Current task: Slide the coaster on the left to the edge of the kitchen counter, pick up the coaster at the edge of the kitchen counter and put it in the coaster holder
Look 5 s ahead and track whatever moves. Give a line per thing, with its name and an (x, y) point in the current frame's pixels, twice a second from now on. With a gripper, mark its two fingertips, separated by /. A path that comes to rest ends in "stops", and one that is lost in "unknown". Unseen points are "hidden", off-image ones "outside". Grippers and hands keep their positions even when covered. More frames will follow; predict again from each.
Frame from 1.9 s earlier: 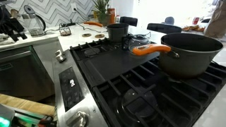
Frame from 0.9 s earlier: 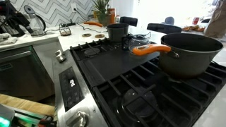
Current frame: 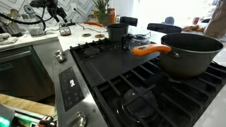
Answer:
round cork coaster: (87, 35) (87, 35) (87, 35) (87, 35) (87, 35) (87, 35) (86, 35) (84, 36) (82, 36) stops
gripper: (66, 23)/(59, 22) (66, 22)/(58, 21) (72, 23)/(66, 23) (81, 28)/(76, 26) (87, 30)/(82, 29) (89, 33)/(85, 31) (89, 36)/(85, 34) (85, 36)/(81, 35) (75, 40)/(71, 39) (78, 35)/(74, 34) (83, 31)/(78, 29)

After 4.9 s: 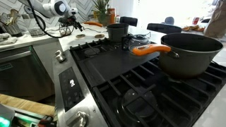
round cork coaster: (81, 36) (81, 36) (81, 36) (80, 36) (80, 36) (75, 37) (69, 38) (64, 39) (62, 40) stops
gripper: (82, 31)/(77, 29) (83, 32)/(78, 30) (86, 33)/(81, 32) (87, 36)/(82, 35) (85, 36)/(80, 35) (80, 38)/(76, 37) (74, 39)/(71, 37) (69, 40)/(66, 38) (67, 40)/(64, 39) (67, 40)/(65, 38) (72, 40)/(69, 36)

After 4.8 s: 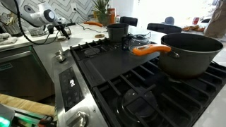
round cork coaster: (61, 40) (61, 40) (61, 40) (61, 40) (61, 40) (61, 40) (61, 40) (61, 40) (61, 40) (61, 38) (59, 30)
gripper: (70, 40)/(68, 37) (73, 38)/(70, 35) (66, 34)/(62, 32) (54, 31)/(50, 33) (52, 32)/(48, 34) (48, 34)/(45, 37) (53, 36)/(50, 41) (56, 37)/(54, 42) (59, 37)/(57, 41) (59, 37)/(58, 38) (55, 29)/(55, 30)

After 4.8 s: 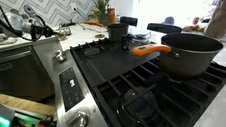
round cork coaster: (60, 35) (56, 22) (57, 21) (59, 22) (60, 23) (62, 26) (64, 29) (65, 31) stops
gripper: (57, 33)/(57, 34) (52, 20)/(52, 21) (51, 15)/(51, 16) (54, 18)/(54, 19) (57, 22)/(57, 23) (59, 24)/(59, 25) (60, 24)/(60, 27) (60, 21)/(59, 27) (59, 18)/(58, 26) (57, 15)/(54, 23) (55, 13)/(49, 19)

